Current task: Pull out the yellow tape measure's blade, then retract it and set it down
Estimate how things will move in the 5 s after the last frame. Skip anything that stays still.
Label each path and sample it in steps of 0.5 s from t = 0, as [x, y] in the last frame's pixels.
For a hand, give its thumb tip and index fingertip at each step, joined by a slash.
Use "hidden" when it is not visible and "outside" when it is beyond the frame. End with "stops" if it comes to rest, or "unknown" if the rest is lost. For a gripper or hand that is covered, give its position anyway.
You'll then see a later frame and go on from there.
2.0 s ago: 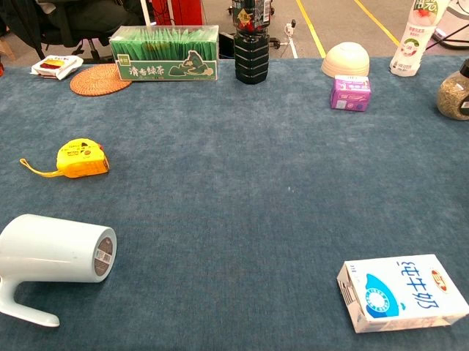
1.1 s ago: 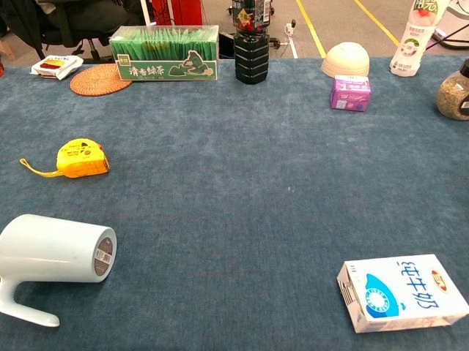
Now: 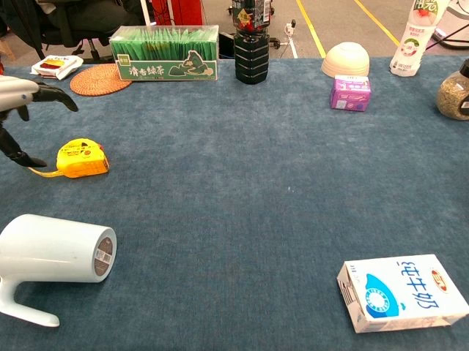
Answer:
yellow tape measure: [81, 159] [81, 159] [83, 156] [85, 153] [95, 137] [126, 107] [172, 84] [224, 86] [254, 88] [278, 90] [290, 92]
left robot hand: [45, 165]/[76, 110] [72, 175]/[100, 127] [76, 173]/[98, 129] [81, 170]/[98, 135] [91, 154]/[111, 121] [119, 126]/[147, 91] [164, 103]/[192, 68] [216, 105]/[240, 69] [249, 106]/[267, 71] [274, 108]/[289, 72] [287, 110]/[300, 73]
right robot hand: outside outside outside outside outside [468, 143]/[449, 63] [394, 118]/[381, 45] [352, 113]/[358, 39] [333, 107]/[346, 37] [318, 102]/[337, 37] [311, 101]/[332, 37]

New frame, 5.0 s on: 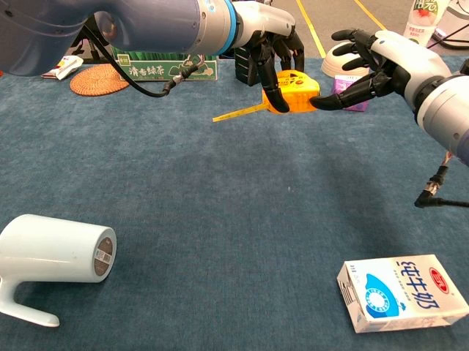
yellow tape measure: [290, 92] [294, 95] [290, 94] [276, 95] [260, 93] [247, 93] [249, 92] [251, 89] [245, 87] [216, 84] [163, 83]
left robot hand: [287, 110]/[300, 73] [291, 113]/[304, 75] [288, 112]/[297, 75] [273, 112]/[283, 76] [257, 110]/[267, 74] [244, 109]/[255, 74] [246, 108]/[257, 73] [248, 105]/[258, 70] [242, 102]/[253, 68] [212, 100]/[226, 66] [159, 99]/[177, 66]
right robot hand: [311, 101]/[332, 37] [309, 102]/[332, 39] [309, 98]/[334, 37] [320, 92]/[339, 39] [332, 88]/[344, 47] [341, 84]/[347, 58] [346, 81]/[349, 72] [349, 79]/[351, 73] [355, 76]/[356, 71] [371, 76]/[372, 71] [397, 75]/[399, 70]

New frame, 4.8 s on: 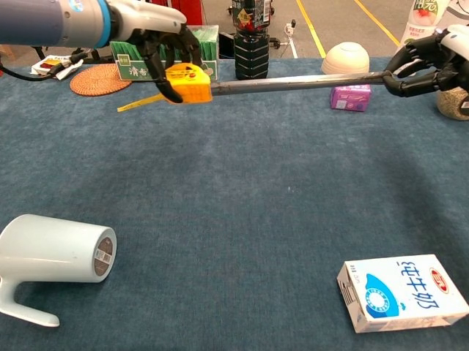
yellow tape measure: [185, 84] [130, 80] [105, 79] [106, 79] [130, 80] [171, 80] [199, 81] [193, 85] [160, 99] [131, 123] [123, 137]
left robot hand: [180, 101]/[198, 67] [127, 97]/[145, 64] [102, 95]/[122, 62] [102, 96]/[124, 63] [125, 98]/[147, 65] [167, 98]/[186, 64] [194, 99]/[212, 63] [189, 102]/[205, 68] [156, 117]/[172, 83] [124, 133]/[141, 96] [106, 129]/[128, 79]
right robot hand: [385, 76]/[387, 71] [414, 74]/[416, 69] [425, 74]/[427, 69] [429, 73]/[430, 68] [413, 71]/[413, 66] [382, 70]/[381, 64] [352, 79]/[354, 54] [345, 91]/[355, 33] [365, 87]/[379, 25] [374, 91]/[388, 27] [379, 91]/[390, 26]

